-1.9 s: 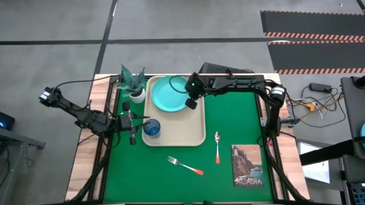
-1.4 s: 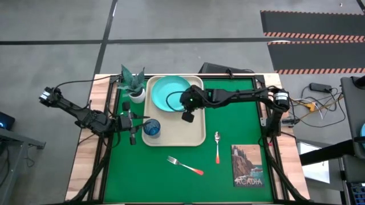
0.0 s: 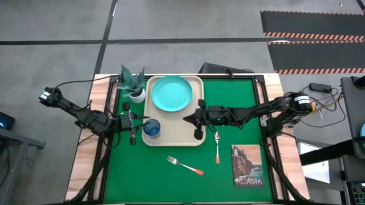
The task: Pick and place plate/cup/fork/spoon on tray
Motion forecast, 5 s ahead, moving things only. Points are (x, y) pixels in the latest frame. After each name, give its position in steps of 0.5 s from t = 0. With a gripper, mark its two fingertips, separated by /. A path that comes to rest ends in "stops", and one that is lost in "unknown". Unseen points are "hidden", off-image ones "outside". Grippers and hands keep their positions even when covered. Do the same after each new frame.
robot's right gripper: (182, 118)/(182, 118) (185, 118)/(185, 118) (184, 119)/(184, 119) (184, 120)/(184, 120) (184, 120)/(184, 120) (183, 119)/(184, 114) (187, 128)/(188, 123) (207, 137)/(210, 133) (217, 147)/(220, 145) (215, 149)/(218, 147) (213, 147)/(216, 146)

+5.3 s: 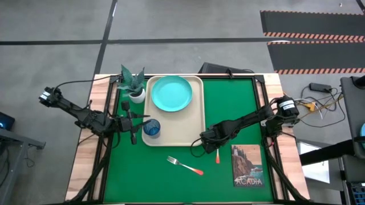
spoon with orange handle: (217, 147) (220, 141) (221, 128) (205, 120) (200, 117) (196, 116) (192, 114) (188, 112) (182, 112) (179, 112) (178, 113)
robot's left gripper: (150, 116)/(151, 120) (150, 116)/(151, 119) (150, 116)/(151, 119) (151, 117)/(152, 120) (151, 116)/(152, 120) (151, 116)/(152, 120) (150, 114)/(151, 118) (137, 96)/(139, 99) stops
robot's right gripper: (214, 147)/(216, 146) (215, 144)/(215, 144) (217, 128)/(217, 128) (201, 120)/(201, 120) (195, 118)/(195, 118) (191, 116)/(191, 116) (189, 114)/(189, 114) (183, 112)/(183, 112) (179, 114)/(179, 114) (173, 113)/(173, 113) (173, 112)/(173, 112)

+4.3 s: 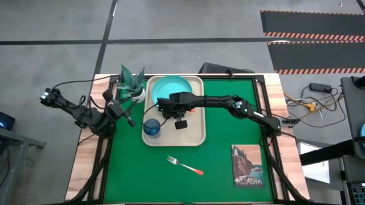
robot's left gripper: (136, 95)/(138, 98) (136, 95)/(138, 98) (137, 96)/(139, 99) (137, 96)/(139, 99) (137, 96)/(139, 99) (137, 96)/(139, 99) (137, 96)/(139, 99) (137, 96)/(139, 99) (137, 96)/(139, 99) (146, 105)/(148, 108) (161, 121)/(162, 124)

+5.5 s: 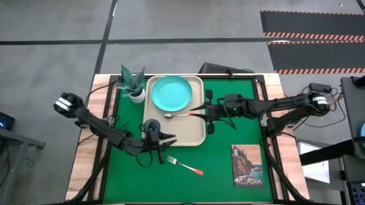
robot's left gripper: (175, 136)/(176, 139) (181, 144)/(182, 147) (183, 146)/(183, 149) (180, 156)/(180, 159) (188, 163)/(187, 166) (192, 167)/(192, 170) (190, 164)/(190, 168) (187, 166)/(186, 169) stops
robot's right gripper: (190, 113)/(190, 110) (196, 112)/(196, 109) (205, 115)/(205, 112) (205, 115)/(205, 113) (205, 116)/(205, 114) (206, 119)/(205, 116) stops

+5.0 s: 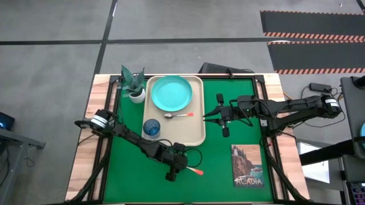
fork with orange handle: (185, 166) (185, 160) (185, 155) (185, 150) (181, 125) (177, 116) (176, 116) (177, 117) (176, 118) (178, 119) (180, 120)
robot's left gripper: (185, 165)/(184, 168) (185, 165)/(185, 165) (188, 164)/(188, 164) (184, 150)/(184, 150) (181, 121)/(181, 121) (175, 116)/(175, 116) (176, 118)/(176, 118) (176, 116)/(176, 116) (176, 118)/(176, 118) (177, 119)/(177, 119) (179, 120)/(179, 120)

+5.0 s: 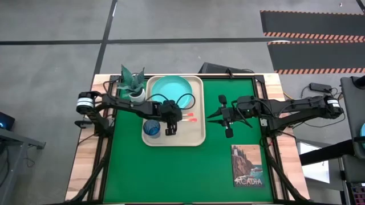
robot's left gripper: (179, 120)/(179, 120) (179, 121)/(179, 121) (179, 121)/(179, 122) (176, 123)/(176, 123) (177, 122)/(177, 122) (176, 120)/(176, 122) (172, 122)/(172, 125) (155, 127)/(155, 130) (143, 125)/(143, 125) stops

